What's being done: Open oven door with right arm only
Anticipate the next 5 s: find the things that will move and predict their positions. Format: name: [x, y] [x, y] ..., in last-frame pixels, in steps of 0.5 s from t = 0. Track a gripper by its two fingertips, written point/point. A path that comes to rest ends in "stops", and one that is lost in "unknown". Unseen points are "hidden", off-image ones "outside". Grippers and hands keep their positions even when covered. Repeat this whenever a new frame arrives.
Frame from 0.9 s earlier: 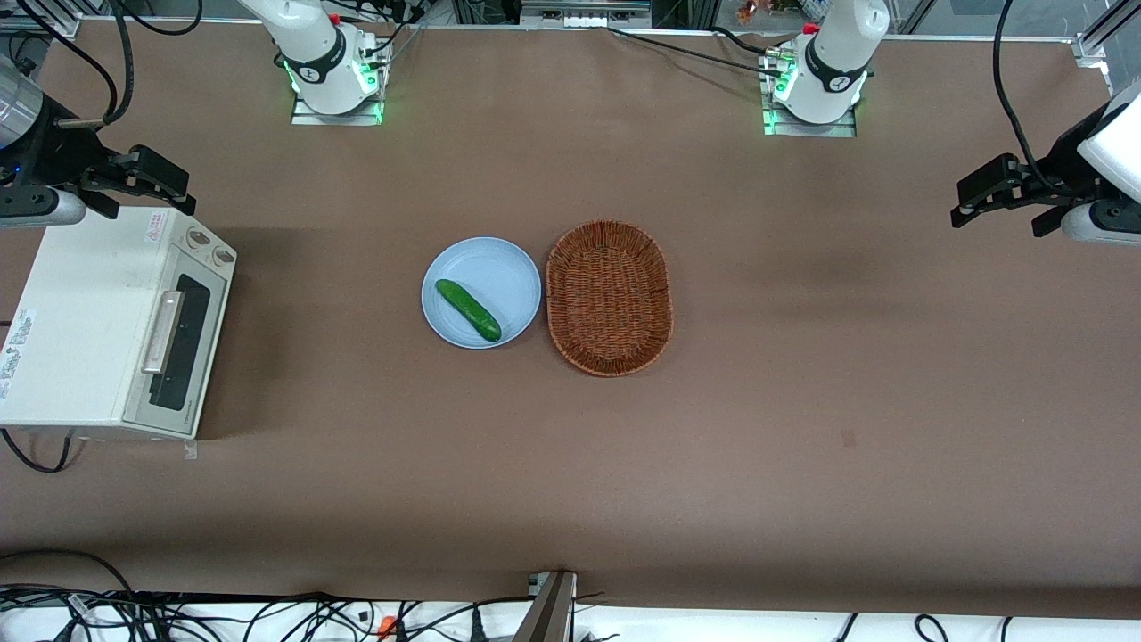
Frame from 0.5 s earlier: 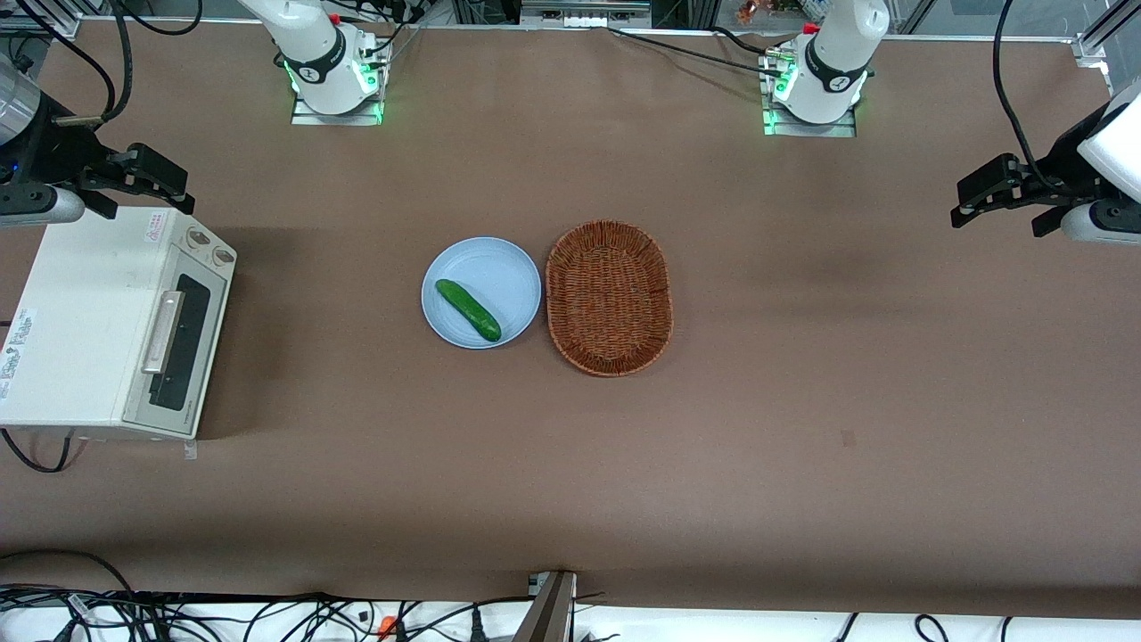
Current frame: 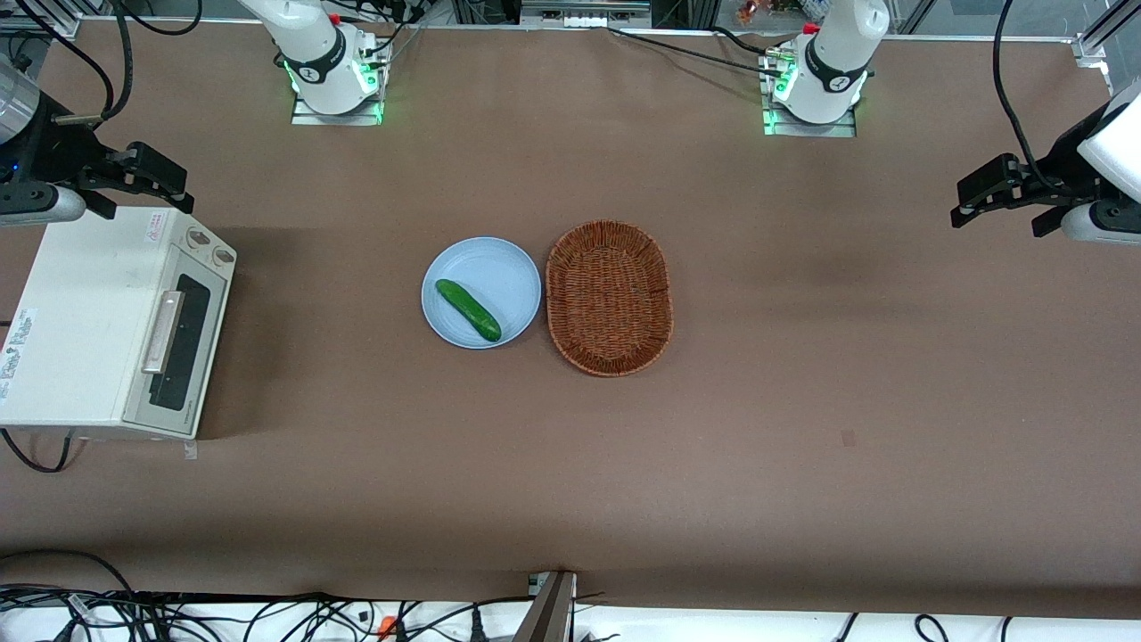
oven door with glass window: [177, 344] [177, 344] [177, 344] [177, 344] [177, 344] [177, 344] [177, 344] [180, 344] [210, 348] [244, 354] [251, 357]
gripper: [116, 213]/[187, 207] [115, 212]/[186, 206] [115, 212]/[186, 205] [136, 257]/[189, 252] [158, 327]/[171, 326] [165, 342]/[165, 342] [160, 340]/[160, 340] [163, 340]/[164, 340] [233, 351]/[233, 351] [293, 379]/[301, 380] [268, 377]/[312, 388]

